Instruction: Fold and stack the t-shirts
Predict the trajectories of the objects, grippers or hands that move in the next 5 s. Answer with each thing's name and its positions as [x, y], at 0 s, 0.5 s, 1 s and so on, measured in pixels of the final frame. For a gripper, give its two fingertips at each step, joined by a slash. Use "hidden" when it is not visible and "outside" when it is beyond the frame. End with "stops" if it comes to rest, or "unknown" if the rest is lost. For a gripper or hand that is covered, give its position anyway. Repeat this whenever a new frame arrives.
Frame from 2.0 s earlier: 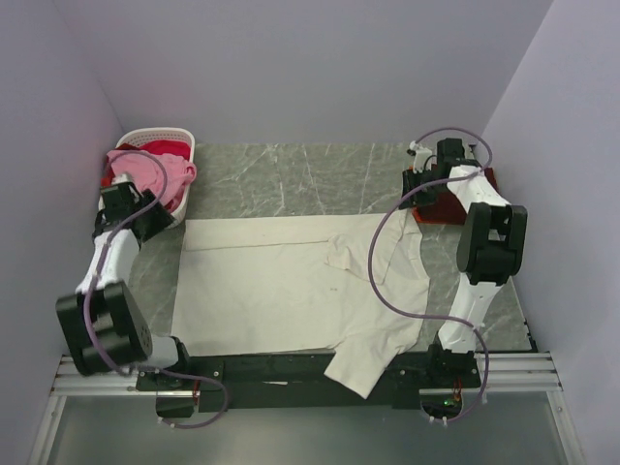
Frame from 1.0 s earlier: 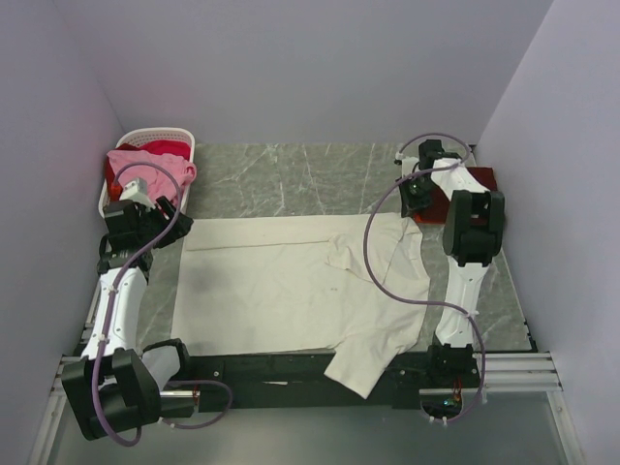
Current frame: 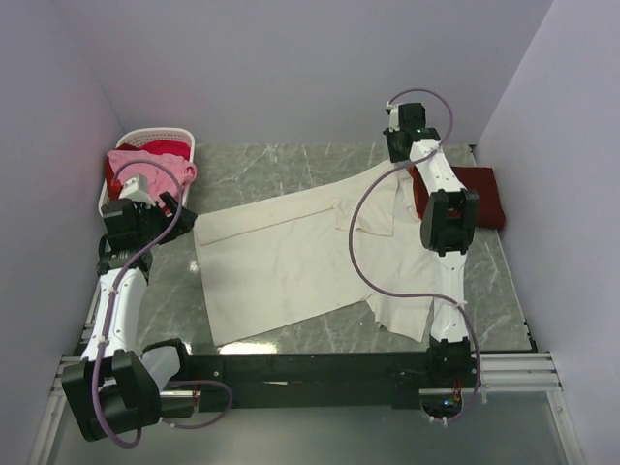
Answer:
robot's left gripper: [174, 224]/[195, 214] [233, 224]/[257, 228] [279, 285]/[281, 292] [267, 254]/[281, 263] [221, 346]/[232, 335] [215, 347]/[226, 332] [222, 345]/[228, 338] [227, 339]/[227, 339] [229, 329]/[229, 329] [229, 325]/[229, 325] [228, 321]/[228, 321]
robot's right gripper: [392, 159]/[396, 158] [381, 175]/[399, 162] [384, 292]/[387, 267] [386, 294]/[388, 268] [384, 286]/[388, 261] [383, 285]/[389, 260] [384, 285]/[390, 260] [387, 286]/[393, 261] [416, 307]/[416, 282] [422, 316]/[418, 298] [400, 272]/[400, 269]

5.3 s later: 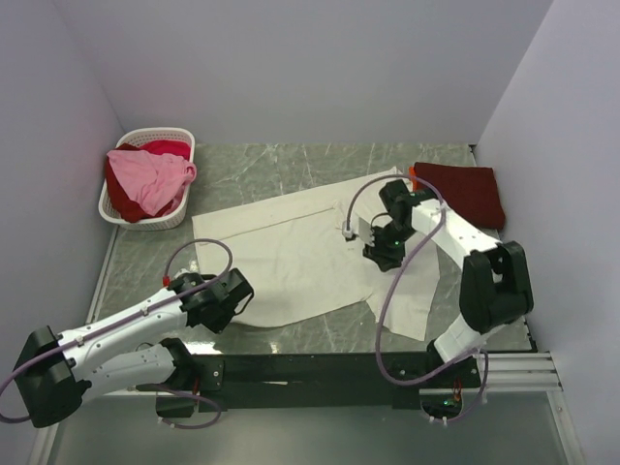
cream t-shirt: [321, 255] [320, 254] [316, 251] [312, 247] stops
robot's left gripper: [227, 319]/[227, 319] [230, 316]/[230, 316] [229, 318]/[229, 318] [228, 316]/[228, 316] [230, 313]/[230, 313] [229, 315]/[229, 315] [230, 314]/[230, 314] [230, 314]/[230, 314] [229, 309]/[229, 309] [226, 298]/[226, 298] [222, 290]/[222, 290]
robot's right gripper: [382, 271]/[382, 262] [414, 319]/[412, 305] [394, 280]/[394, 280] [364, 252]/[373, 230] [357, 229]/[360, 216] [347, 244]/[351, 232] [347, 246]/[350, 239] [352, 244]/[352, 244] [385, 239]/[385, 239] [401, 237]/[401, 237] [405, 245]/[405, 245]

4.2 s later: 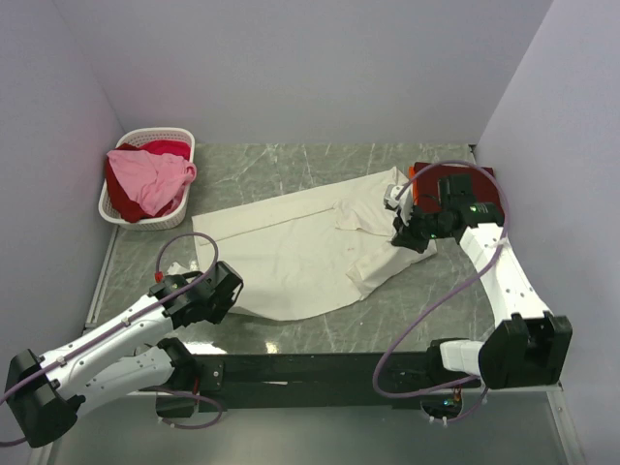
cream t-shirt: [312, 246] [313, 244] [314, 240] [314, 236] [314, 234] stops
robot's left gripper: [228, 304]/[228, 304] [223, 295]/[223, 295] [219, 288]/[219, 288] [211, 279]/[211, 279] [209, 271]/[209, 271] [207, 260]/[207, 260] [207, 254]/[207, 254] [208, 253]/[208, 253] [208, 250]/[208, 250] stops
robot's right gripper: [392, 242]/[392, 242] [406, 246]/[406, 246] [406, 233]/[406, 233] [404, 206]/[404, 206] [399, 182]/[399, 182] [395, 173]/[395, 173] [385, 171]/[385, 171] [385, 170]/[385, 170] [384, 170]/[384, 170] [377, 172]/[377, 172] [373, 168]/[373, 168]

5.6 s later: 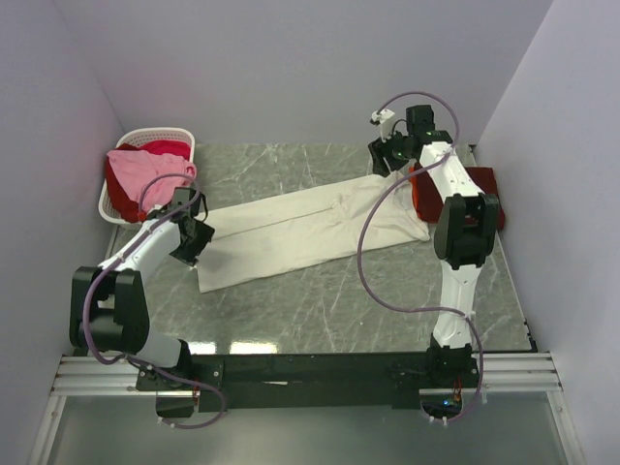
robot's left gripper: [197, 259]/[208, 242] [206, 222]/[226, 208] [202, 236]/[226, 229] [202, 238]/[226, 232] stops
robot's right gripper: [373, 172]/[385, 162] [343, 191]/[354, 181] [333, 204]/[342, 197] [339, 200]/[339, 200] [327, 196]/[327, 196] [322, 204]/[332, 196] [368, 170]/[379, 169] [353, 183]/[363, 185] [357, 182]/[357, 182] [357, 179]/[357, 179] [360, 184]/[360, 184]

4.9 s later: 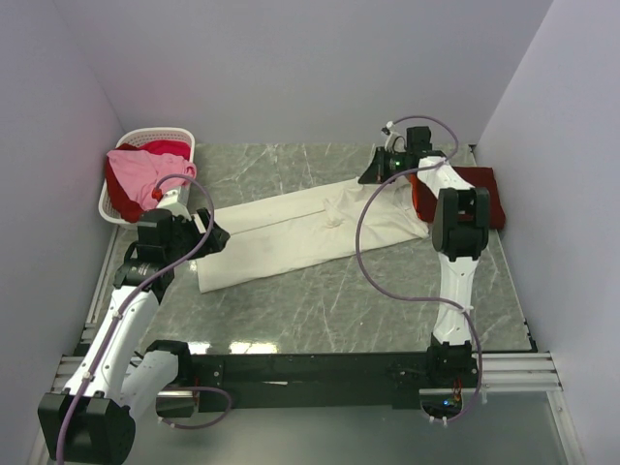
robot's right gripper: [359, 182]/[359, 182] [362, 177]/[362, 177] [377, 173]/[385, 173] [318, 202]/[325, 195] [326, 204]/[333, 198] [328, 205]/[328, 205] [323, 193]/[323, 193] [323, 199]/[330, 194] [353, 170]/[360, 169] [344, 177]/[352, 178] [353, 179]/[353, 179]

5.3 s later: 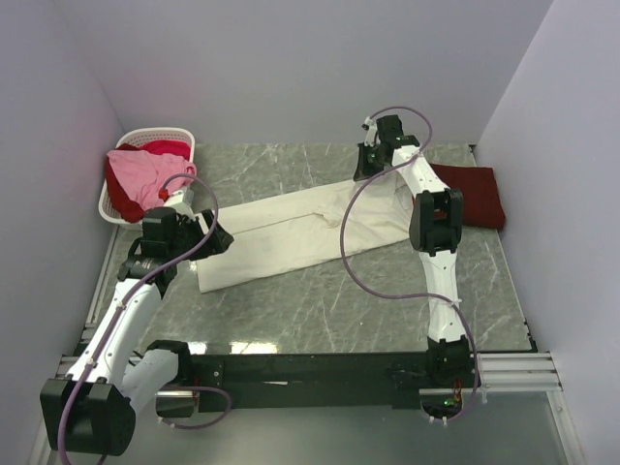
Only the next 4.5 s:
robot's right gripper: [355, 180]/[355, 180] [366, 193]/[366, 193] [352, 190]/[355, 190] [330, 184]/[336, 182] [334, 188]/[342, 184] [336, 196]/[343, 191] [341, 197]/[341, 196] [339, 190]/[339, 190] [331, 183]/[336, 181] [327, 204]/[333, 199]

